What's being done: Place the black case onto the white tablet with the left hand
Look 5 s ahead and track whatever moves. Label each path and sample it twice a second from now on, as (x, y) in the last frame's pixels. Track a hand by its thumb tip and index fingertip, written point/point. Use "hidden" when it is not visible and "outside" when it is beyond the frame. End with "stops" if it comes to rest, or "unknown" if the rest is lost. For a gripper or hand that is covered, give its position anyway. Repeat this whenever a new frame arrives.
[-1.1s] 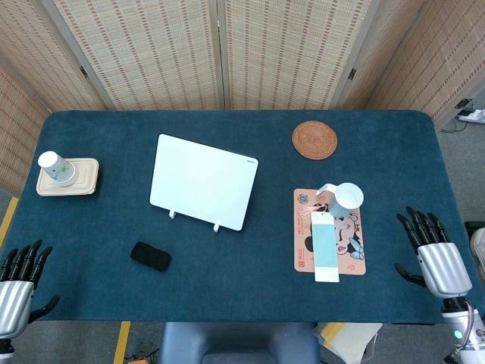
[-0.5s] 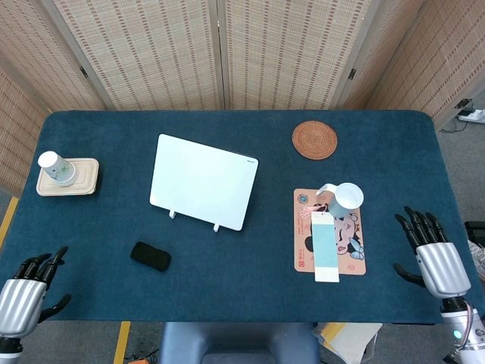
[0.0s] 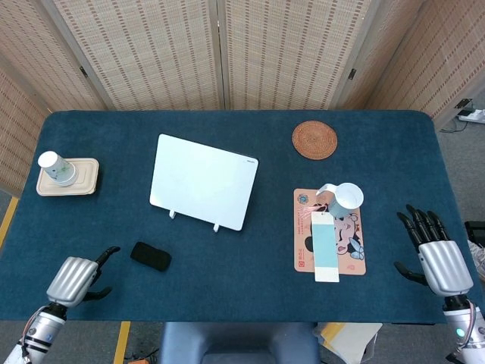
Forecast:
black case: (151, 256) (151, 256) (151, 256) (150, 257) (149, 257) (145, 251) (148, 225) (171, 204) (187, 192) (204, 193) (209, 192)
left hand: (111, 288)/(119, 248) (138, 278)/(144, 244) (146, 272)/(154, 242) (148, 269)/(155, 244) (148, 268)/(154, 247) (142, 263)/(149, 240) (147, 237)/(146, 213) (171, 215)/(169, 192) (188, 203)/(185, 180) (204, 203)/(204, 180) (209, 202)/(209, 181)
right hand: (395, 262)/(397, 212) (397, 262)/(400, 212) (403, 261)/(410, 210) (405, 261)/(412, 210) (403, 262)/(409, 211) (401, 262)/(407, 212) (402, 262)/(409, 211) (408, 259)/(417, 208) (423, 253)/(441, 201) (437, 249)/(461, 198) (444, 250)/(471, 198)

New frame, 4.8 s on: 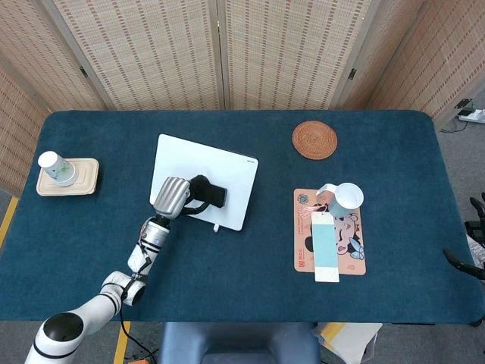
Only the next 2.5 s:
left hand: (208, 202)/(207, 180) (212, 202)/(213, 181) (214, 202)/(215, 183) (212, 203)/(217, 179) (189, 219)/(194, 187) (82, 265)/(79, 224)
right hand: (443, 249)/(470, 198) (446, 250)/(474, 199) (447, 251)/(477, 199) (444, 253)/(473, 201) (434, 256)/(457, 204) (417, 262)/(430, 210)

